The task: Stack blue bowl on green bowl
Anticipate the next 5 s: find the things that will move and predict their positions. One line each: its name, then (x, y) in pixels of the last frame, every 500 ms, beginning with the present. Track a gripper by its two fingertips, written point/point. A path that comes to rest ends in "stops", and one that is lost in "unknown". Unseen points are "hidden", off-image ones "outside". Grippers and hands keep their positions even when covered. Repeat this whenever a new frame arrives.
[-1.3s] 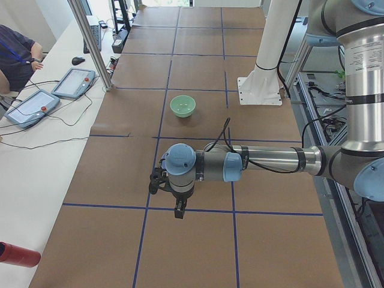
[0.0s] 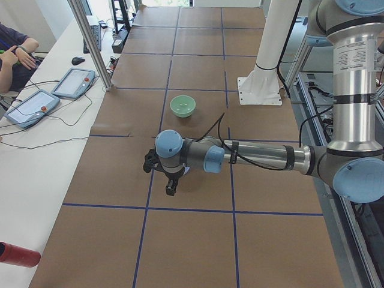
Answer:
blue bowl: (176, 165) (176, 165) (176, 165) (176, 165) (176, 165) (176, 165) (176, 163) (176, 159) (176, 140) (174, 108) (178, 105)
black robot gripper: (170, 196)/(172, 191) (173, 184)/(174, 177) (175, 189)/(176, 179) (176, 182)/(177, 175) (177, 178)/(177, 173) (177, 179)/(177, 175) (177, 177)/(177, 174) (177, 173)/(177, 170) (177, 153)/(178, 149) (180, 118)/(180, 115) (184, 115)/(183, 113)

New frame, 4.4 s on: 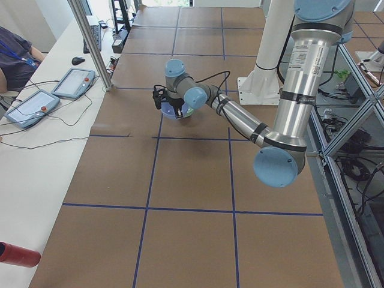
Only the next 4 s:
blue bowl: (174, 108) (178, 106) (181, 104) stops
black robot gripper: (179, 118)/(179, 116) (183, 115)/(183, 113) (187, 112)/(187, 110) (189, 111)/(188, 109) (185, 123)/(183, 118) (176, 156)/(176, 152) (168, 190)/(169, 185) (172, 202)/(173, 198) (180, 210)/(180, 206)

